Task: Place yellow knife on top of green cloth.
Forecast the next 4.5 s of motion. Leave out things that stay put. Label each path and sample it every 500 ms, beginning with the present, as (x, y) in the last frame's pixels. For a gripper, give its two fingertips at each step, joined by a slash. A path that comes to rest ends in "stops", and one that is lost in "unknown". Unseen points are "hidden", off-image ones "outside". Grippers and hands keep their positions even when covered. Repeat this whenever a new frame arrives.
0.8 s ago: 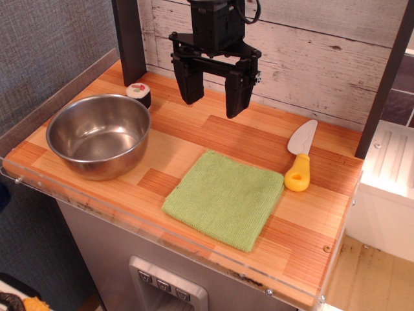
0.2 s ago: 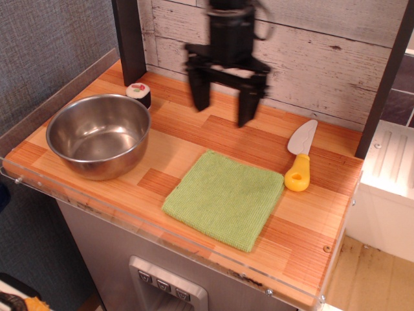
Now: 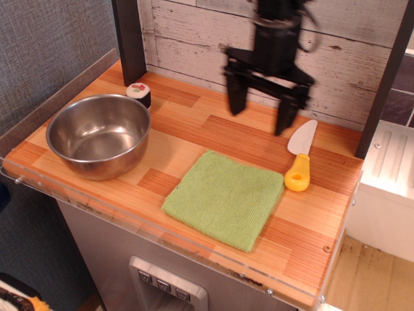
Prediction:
yellow-handled toy knife: (301, 156) (302, 156) (306, 156) (310, 157) (321, 144) (313, 141) (253, 175) (234, 187) (216, 200) (216, 200)
black robot gripper: (236, 114)/(279, 135) (289, 137)/(333, 158) (291, 151)/(325, 168) (293, 164)/(317, 178) (302, 155)/(324, 168) (292, 153)/(314, 166) (231, 182)/(253, 198) (213, 183)/(243, 204) (195, 184)/(233, 210) (196, 141)/(236, 163)

